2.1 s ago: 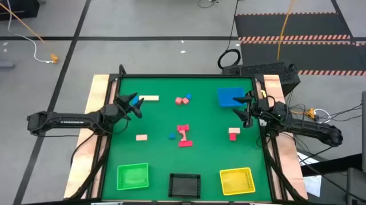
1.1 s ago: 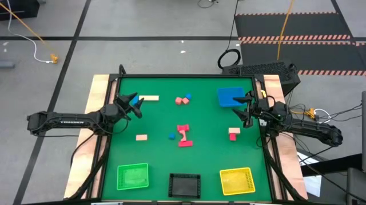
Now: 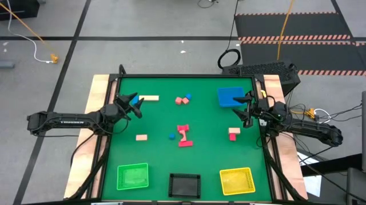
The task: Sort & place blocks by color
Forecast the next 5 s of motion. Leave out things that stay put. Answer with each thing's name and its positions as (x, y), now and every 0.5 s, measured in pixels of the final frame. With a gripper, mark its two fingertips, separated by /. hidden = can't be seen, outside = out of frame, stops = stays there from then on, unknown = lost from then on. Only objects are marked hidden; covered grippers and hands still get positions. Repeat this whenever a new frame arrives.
robot's left gripper: (138, 93)/(144, 98) (138, 93)/(144, 98) (138, 93)/(144, 98) (138, 93)/(144, 98) (138, 93)/(144, 98) (139, 93)/(145, 98) (146, 100)/(149, 105) (148, 99)/(151, 105) (155, 105)/(159, 112) (151, 121)/(154, 128) (143, 131)/(145, 140)

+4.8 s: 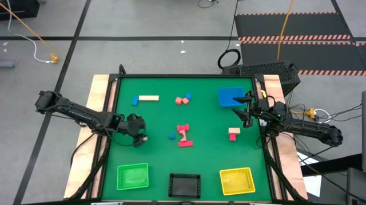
tan rectangular block: (141, 137) (141, 137) (141, 137) (141, 136) (142, 137) (145, 138) (159, 131) (164, 120) (165, 131) (159, 154) (148, 169)
robot's left gripper: (145, 129)/(147, 136) (141, 130)/(143, 142) (140, 131)/(142, 141) (140, 135)/(141, 141) (140, 135)/(140, 141) (144, 136)/(145, 141) (161, 130)/(162, 134) (166, 117)/(167, 122) (167, 128)/(167, 133) (160, 154)/(159, 157) (148, 170)/(147, 173)

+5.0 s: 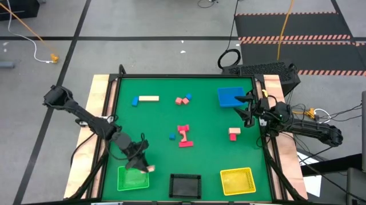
tan rectangular block: (148, 169) (137, 173) (136, 174) stops
robot's left gripper: (148, 170)/(147, 173) (136, 172)/(136, 176) (134, 171)/(134, 176) (134, 170)/(135, 177) (138, 169)/(139, 176) (154, 143)/(155, 151) (167, 133)/(168, 142) (170, 129)/(173, 140) (172, 130)/(173, 139) (172, 132)/(173, 134) (173, 133)/(174, 135)

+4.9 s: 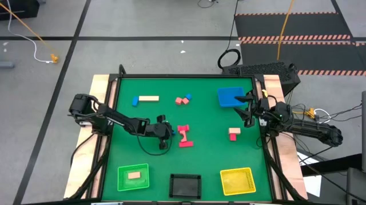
blue cube: (172, 133) (173, 135) (172, 138) (172, 141) (172, 142) (172, 142) (172, 142) (173, 142) (174, 142) (175, 151) hidden
robot's left gripper: (173, 133)/(173, 134) (174, 136)/(174, 137) (173, 139)/(173, 141) (171, 138)/(173, 144) (170, 139)/(175, 143) (170, 135)/(174, 143) (172, 139)/(174, 148) (172, 141)/(174, 146) (176, 142)/(176, 145) (179, 153)/(179, 154) (179, 154)/(179, 155)

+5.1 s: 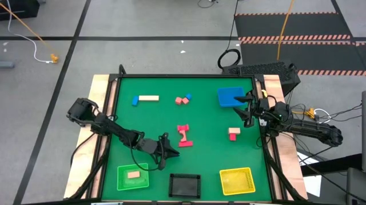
blue cube: hidden hidden (172, 174) (175, 185) (177, 183) stops
robot's left gripper: (179, 155)/(179, 155) (179, 165)/(178, 166) (176, 173)/(175, 174) (178, 185)/(178, 186) (180, 182)/(180, 183) (181, 181)/(180, 184) (188, 169)/(187, 175) (198, 145)/(198, 150) (197, 126)/(200, 130) (192, 129)/(195, 130) (182, 127)/(186, 128)

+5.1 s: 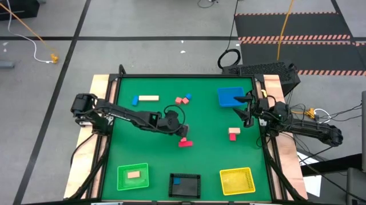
robot's left gripper: (181, 128)/(185, 130) (179, 130)/(183, 132) (181, 134)/(186, 135) (183, 136)/(187, 136) (183, 138)/(187, 137) (184, 135)/(188, 135) (185, 135)/(187, 135) (183, 135)/(184, 135) (184, 136)/(184, 136) (182, 140)/(184, 143) (180, 137)/(182, 142)

